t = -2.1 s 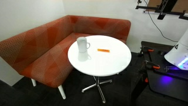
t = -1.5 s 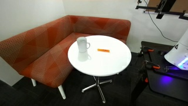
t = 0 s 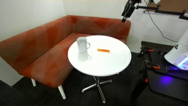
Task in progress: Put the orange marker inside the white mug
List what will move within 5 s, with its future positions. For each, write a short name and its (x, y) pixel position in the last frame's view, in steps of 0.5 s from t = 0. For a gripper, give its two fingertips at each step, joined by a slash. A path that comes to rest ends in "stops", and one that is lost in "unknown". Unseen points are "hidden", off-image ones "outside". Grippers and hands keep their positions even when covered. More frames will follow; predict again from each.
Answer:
gripper: (122, 16)/(123, 22) (116, 23)/(116, 29) (112, 30)/(112, 35) (110, 33)/(110, 38) (108, 33)/(108, 39) (104, 39)/(104, 44) (104, 43)/(104, 48) (104, 44)/(104, 49) (103, 45)/(102, 50) (102, 48)/(101, 51) (101, 49)/(101, 50)

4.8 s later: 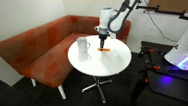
orange marker: (104, 50) (103, 48) (102, 45) (100, 41) (99, 39) (99, 39) (98, 39) (98, 37) (98, 35) (98, 34) (93, 34)
gripper: (101, 49)/(101, 50) (101, 48)/(101, 49) (99, 44)/(99, 45) (97, 40)/(97, 41) (97, 38)/(97, 39) (97, 38)/(97, 39) (96, 38)/(96, 39) (96, 37)/(97, 38) (97, 36)/(98, 36) (96, 34)/(97, 34) (91, 33)/(93, 34)

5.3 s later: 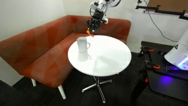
orange marker: (90, 34) (86, 32) (85, 32) (84, 31) (83, 31) (81, 32) (80, 35) (81, 42) (83, 46) stops
gripper: (89, 34)/(90, 34) (84, 31)/(85, 32) (83, 31)/(85, 32) (83, 31)/(84, 32) (81, 29)/(82, 30) (79, 31)/(81, 32) (78, 33)/(80, 34) (77, 32)/(82, 35) (75, 30)/(83, 35) (75, 27)/(84, 32) (76, 26)/(85, 31)

